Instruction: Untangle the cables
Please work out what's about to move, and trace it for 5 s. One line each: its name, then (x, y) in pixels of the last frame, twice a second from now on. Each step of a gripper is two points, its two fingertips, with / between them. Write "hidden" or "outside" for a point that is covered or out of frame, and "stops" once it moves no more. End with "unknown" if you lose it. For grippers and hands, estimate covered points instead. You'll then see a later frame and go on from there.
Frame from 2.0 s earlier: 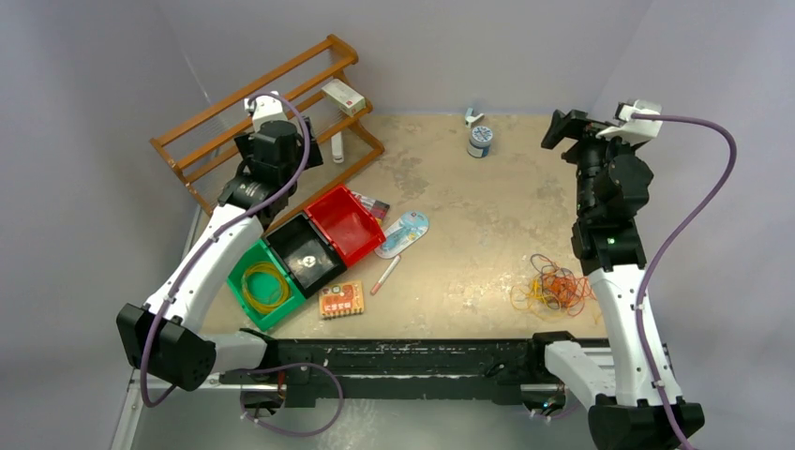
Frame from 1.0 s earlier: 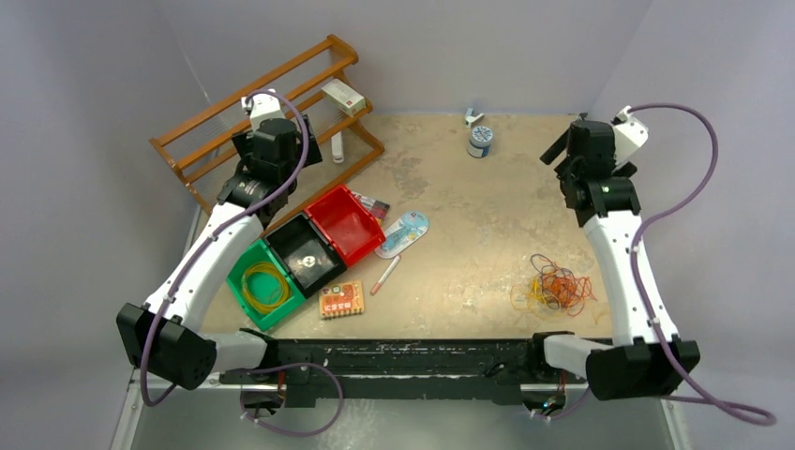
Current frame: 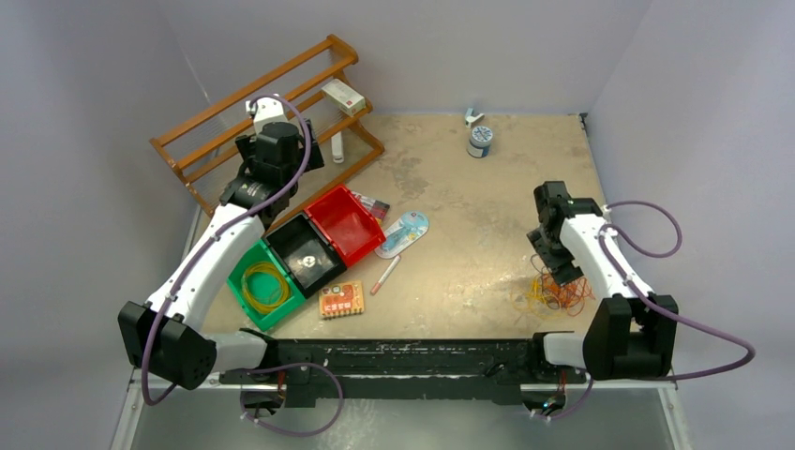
orange and dark cable tangle: (560, 286) (560, 286) (559, 285) (542, 261) (494, 222) (453, 215) (447, 220) stops
loose yellow cable: (533, 295) (533, 295) (532, 291) (522, 269) (484, 235) (446, 227) (439, 239) stops
robot's left gripper: (268, 159)/(310, 148) (269, 159)/(310, 149) (268, 160)/(309, 149) (265, 159)/(305, 148) (260, 161)/(299, 147) (258, 165)/(296, 150) (254, 170)/(290, 152) (272, 190)/(307, 171) (291, 225)/(326, 208) (308, 225)/(340, 210) (310, 200)/(344, 188)
robot's right gripper: (542, 253)/(562, 284) (533, 270)/(551, 300) (536, 275)/(540, 284) (538, 261)/(538, 261) (475, 219)/(475, 219) (443, 201)/(464, 207) (449, 186)/(481, 195) (453, 181)/(484, 192) (450, 192)/(481, 202) (446, 194)/(477, 201) (443, 191)/(474, 197)

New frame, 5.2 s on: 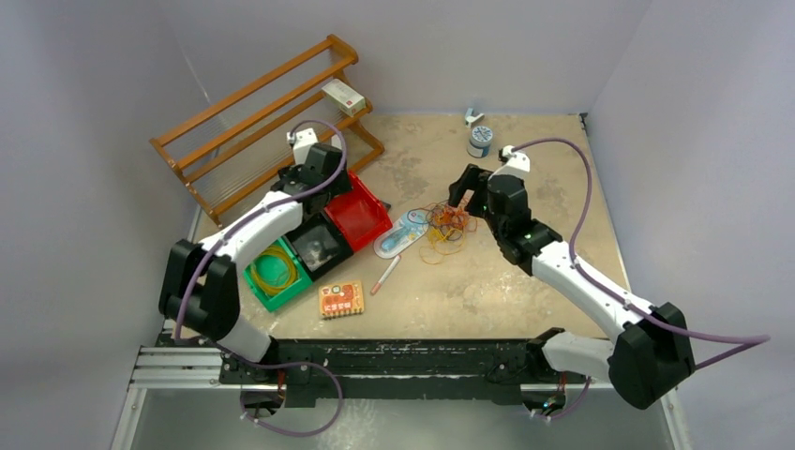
robot's left gripper: (303, 194)/(339, 182) (293, 187)/(330, 176) (302, 189)/(338, 180) (305, 188)/(341, 180) (306, 186)/(340, 178) (307, 182)/(341, 174) (332, 174)/(365, 170) (391, 186)/(419, 202) (419, 191)/(441, 217) (441, 178)/(462, 205) (458, 180)/(470, 197)
robot's right gripper: (453, 186)/(483, 193) (481, 192)/(504, 201) (490, 204)/(507, 211) (488, 206)/(499, 210) (492, 208)/(496, 209) (495, 205)/(495, 205) (511, 169)/(511, 169) (497, 142)/(497, 142) (484, 147)/(484, 147) stops

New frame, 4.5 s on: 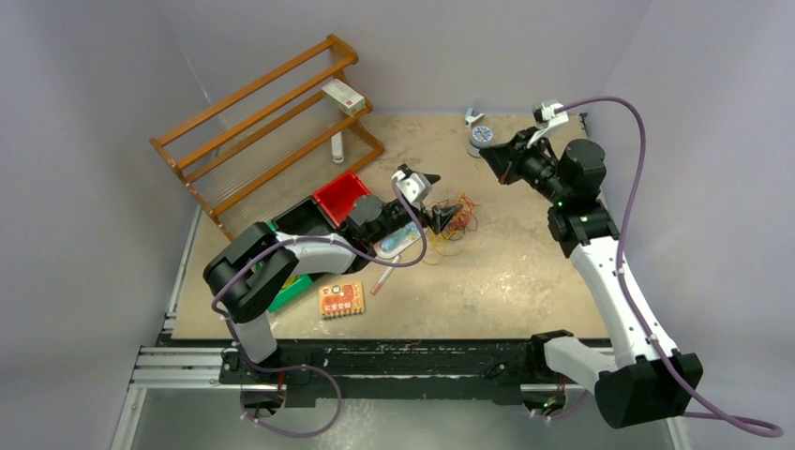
loose yellow cable: (439, 239) (441, 235) (442, 230) (442, 224) (441, 218) (439, 204) (433, 180) (419, 160) (400, 173) (390, 190) (390, 190)
robot's left gripper: (442, 178)/(463, 205) (459, 181)/(470, 197) (465, 189)/(466, 190) (458, 172)/(459, 173) (455, 158)/(456, 159) (448, 149)/(449, 149) (430, 99)/(432, 100) (399, 42)/(401, 42) (382, 78)/(384, 78) (366, 97)/(368, 97) (369, 97)/(370, 97)
robot's right gripper: (482, 148)/(482, 148) (482, 149)/(482, 149) (486, 159)/(487, 159) (487, 185)/(506, 181) (459, 193)/(476, 184) (434, 191)/(448, 181) (418, 197)/(428, 190) (421, 208)/(423, 206) (436, 173)/(436, 173) (426, 180)/(434, 171) (405, 215)/(414, 194)

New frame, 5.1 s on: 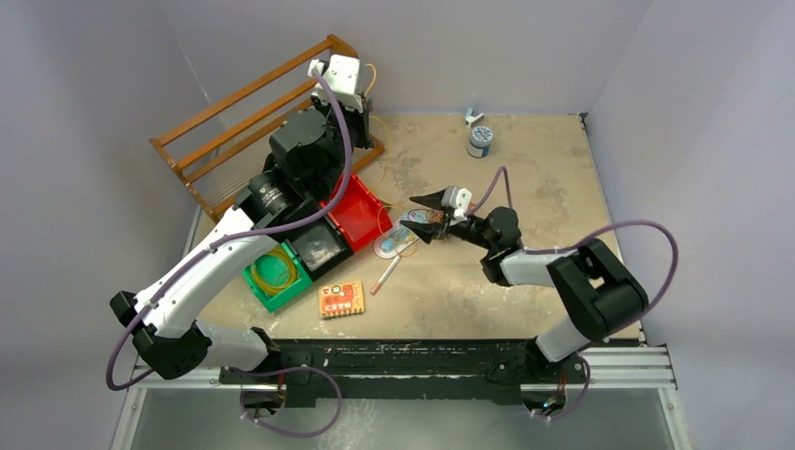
loose yellow cable: (390, 190) (389, 190) (383, 183) (368, 174) (335, 202) (279, 208) (240, 218) (269, 257) (273, 264) stops
robot's left gripper: (369, 97)/(370, 98) (369, 100)/(370, 100) (355, 107)/(356, 107) (331, 145)/(333, 145) (299, 196)/(300, 195) (230, 223)/(232, 222) (220, 233)/(221, 232) (246, 243)/(247, 242) (254, 247)/(255, 246) (255, 242)/(256, 241) (240, 240)/(241, 239)
robot's right gripper: (400, 218)/(409, 198) (393, 206)/(397, 197) (399, 189)/(399, 189) (400, 148)/(400, 148) (342, 143)/(342, 143) (273, 174)/(273, 174) (249, 197)/(249, 197) (262, 227)/(262, 227) (269, 243)/(270, 239) (295, 243)/(298, 230) (312, 239)/(316, 224)

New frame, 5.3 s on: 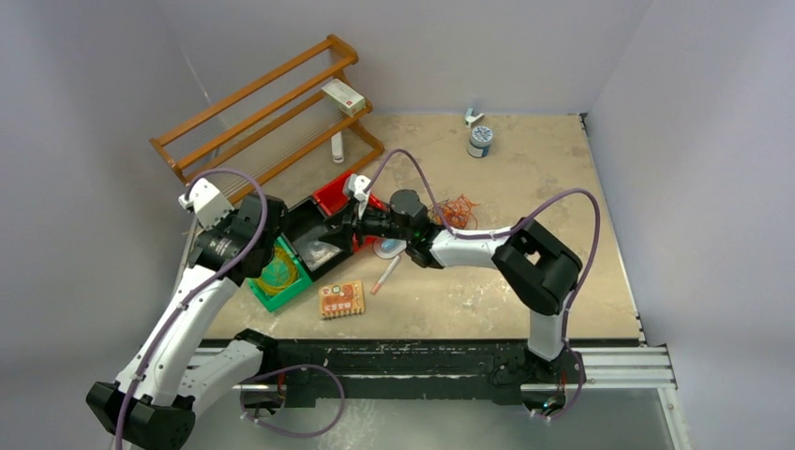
robot's left gripper: (227, 236)/(228, 235) (257, 216)/(258, 216) (271, 239)/(272, 238) (271, 260)/(272, 260) (259, 265)/(259, 264) (259, 262)/(268, 252) (249, 261)/(264, 245) (247, 264)/(261, 247) (214, 209)/(232, 191) (195, 211)/(215, 193) (198, 215)/(218, 197)
robot's right gripper: (318, 237)/(323, 222) (327, 237)/(332, 222) (329, 233)/(334, 218) (329, 234)/(334, 219) (329, 234)/(334, 219) (331, 237)/(337, 222) (333, 239)/(338, 224) (333, 245)/(338, 230) (283, 265)/(280, 246) (276, 295)/(269, 279) (273, 294)/(268, 280)

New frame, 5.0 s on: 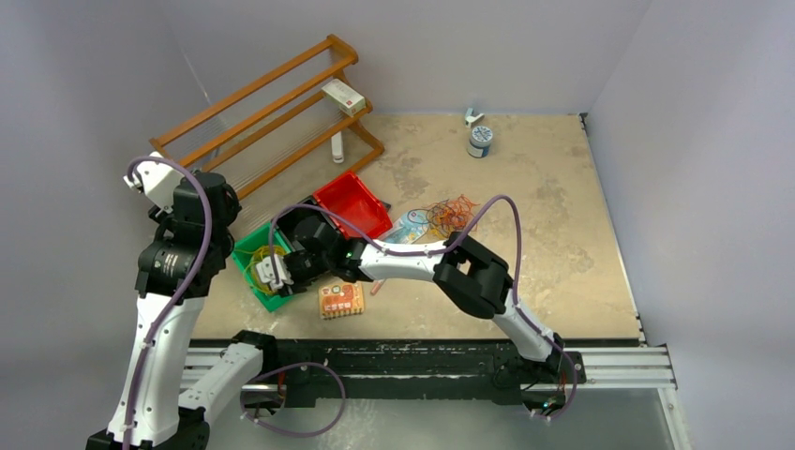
robot's left gripper: (198, 215)/(218, 197) (200, 217)/(221, 199) (202, 217)/(222, 200) (204, 216)/(225, 199) (205, 217)/(226, 199) (205, 217)/(225, 200) (205, 218)/(226, 200) (206, 219)/(229, 199) (233, 219)/(256, 203) (255, 258)/(270, 245) (263, 261)/(275, 248)
robot's right gripper: (273, 294)/(268, 280) (275, 293)/(270, 281) (273, 281)/(272, 280) (272, 275)/(272, 275) (269, 266)/(269, 266) (274, 274)/(274, 274) (275, 285)/(274, 273) (279, 280)/(277, 261) (352, 220)/(362, 205) (378, 209)/(389, 200) (376, 213)/(387, 204)

